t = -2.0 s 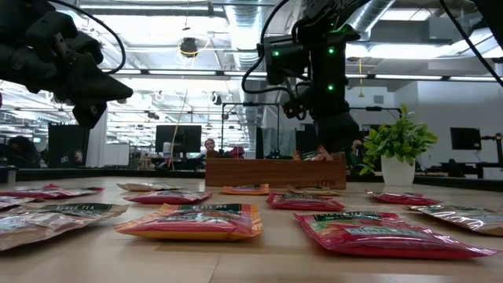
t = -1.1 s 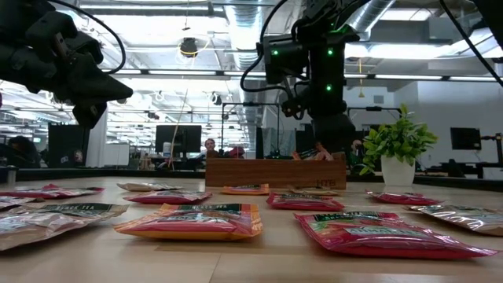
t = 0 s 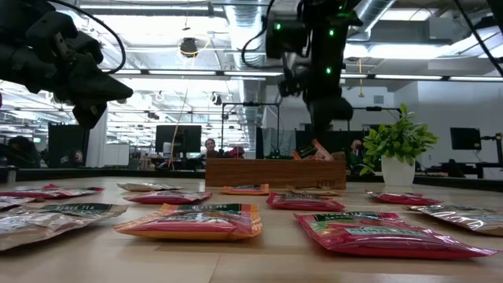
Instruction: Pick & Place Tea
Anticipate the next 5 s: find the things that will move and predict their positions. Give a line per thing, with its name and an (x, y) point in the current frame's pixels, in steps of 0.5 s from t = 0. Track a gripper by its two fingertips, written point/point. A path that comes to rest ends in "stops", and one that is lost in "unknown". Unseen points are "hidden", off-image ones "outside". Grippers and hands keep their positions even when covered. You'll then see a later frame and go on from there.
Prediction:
robot's right gripper: (315, 136)/(314, 134) (313, 130)/(311, 128) (318, 139)/(313, 135) (315, 144)/(311, 140) (315, 145)/(311, 142) (315, 148)/(311, 146) (317, 149)/(313, 146) (316, 148)/(314, 147) (315, 147)/(315, 147) (318, 147)/(318, 147) (308, 133)/(308, 133)

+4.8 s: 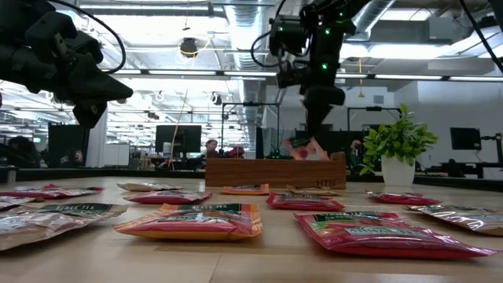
orange tea packet: (309, 154) (309, 152) (311, 150) (311, 147) (311, 145) (313, 145) (314, 144) (314, 148) (314, 153) (314, 157) (314, 161)
robot's right gripper: (308, 136)/(308, 136) (313, 133)/(313, 133) (315, 130)/(315, 130) (317, 128)/(317, 128) (319, 127)/(319, 127) (319, 127)/(319, 127) (321, 124)/(321, 124) (327, 136)/(327, 136) (327, 141)/(327, 141) (326, 144)/(326, 144) (322, 143)/(322, 143)

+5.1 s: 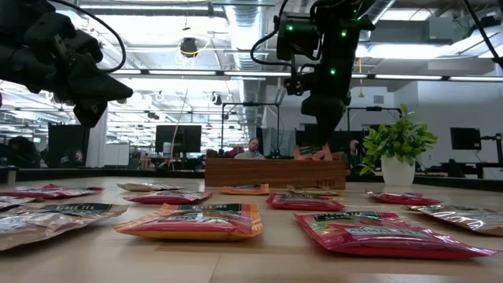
robot's right gripper: (322, 144)/(322, 143) (328, 143)/(330, 139) (313, 118)/(309, 117) (276, 98)/(273, 99) (259, 120)/(258, 121) (255, 156)/(254, 155) (254, 161)/(253, 160) (256, 163)/(256, 162) (261, 169)/(260, 167) (259, 188)/(260, 186) (260, 193)/(260, 190)

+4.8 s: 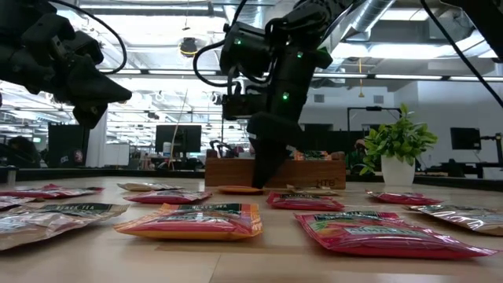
orange tea packet: (240, 189) (248, 181) (255, 173) (269, 155) (302, 116) (314, 141) (318, 157) (317, 159) (316, 162) stops
robot's right gripper: (255, 192)/(256, 189) (266, 194)/(266, 192) (267, 174)/(267, 174) (278, 130)/(278, 130) (314, 96)/(314, 96) (322, 123)/(322, 123) (328, 143)/(328, 143) (327, 145)/(327, 145) (325, 147)/(325, 147) (326, 149)/(325, 147) (331, 136)/(328, 130)

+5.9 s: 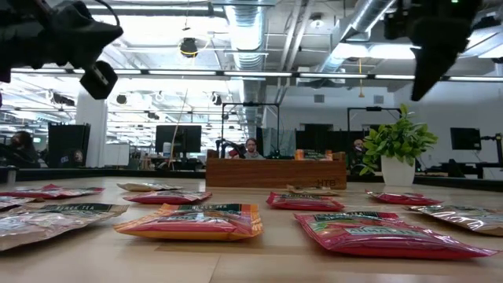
robot's left gripper: (122, 27)/(122, 27) (176, 2)/(176, 2) (228, 71)/(228, 71) (228, 101)/(228, 101) (231, 98)/(231, 98) (231, 98)/(231, 98) (229, 107)/(237, 93) (241, 85)/(257, 39) (240, 44)/outside (227, 123)/(233, 63) (216, 126)/(219, 60)
robot's right gripper: (414, 102)/(416, 102) (422, 74)/(422, 80) (425, 50)/(424, 59) (425, 50)/(424, 59) (426, 50)/(424, 59) (426, 51)/(424, 60) (427, 51)/(424, 60) (427, 51)/(425, 60) (428, 52)/(425, 61) stops

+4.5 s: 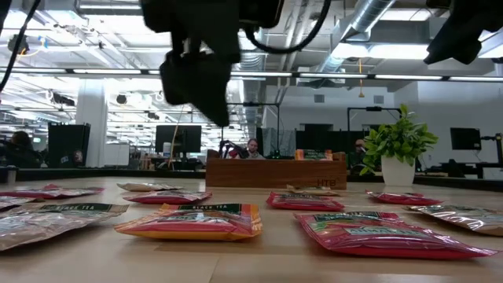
orange tea packet: (196, 222) (196, 222) (196, 222) (196, 222) (196, 222) (199, 221) (211, 216) (221, 209) (238, 196) (266, 151) (280, 103)
robot's left gripper: (227, 123)/(233, 63) (216, 126)/(219, 60) (229, 140)/(242, 105) (233, 141)/(249, 113) (227, 171)/(235, 160) (234, 206)/(231, 213) (234, 201)/(232, 212) (239, 199)/(239, 204) (241, 190)/(241, 190) (261, 119)/(261, 119) (309, 36)/(309, 36)
robot's right gripper: (429, 54)/(426, 63) (430, 55)/(427, 63) (430, 55)/(427, 63) (430, 55)/(427, 63) (430, 55)/(427, 63) (430, 55)/(427, 63) (430, 55)/(427, 63) (430, 55)/(427, 63) (430, 55)/(427, 63) (429, 54)/(426, 62) (422, 33)/(415, 45)

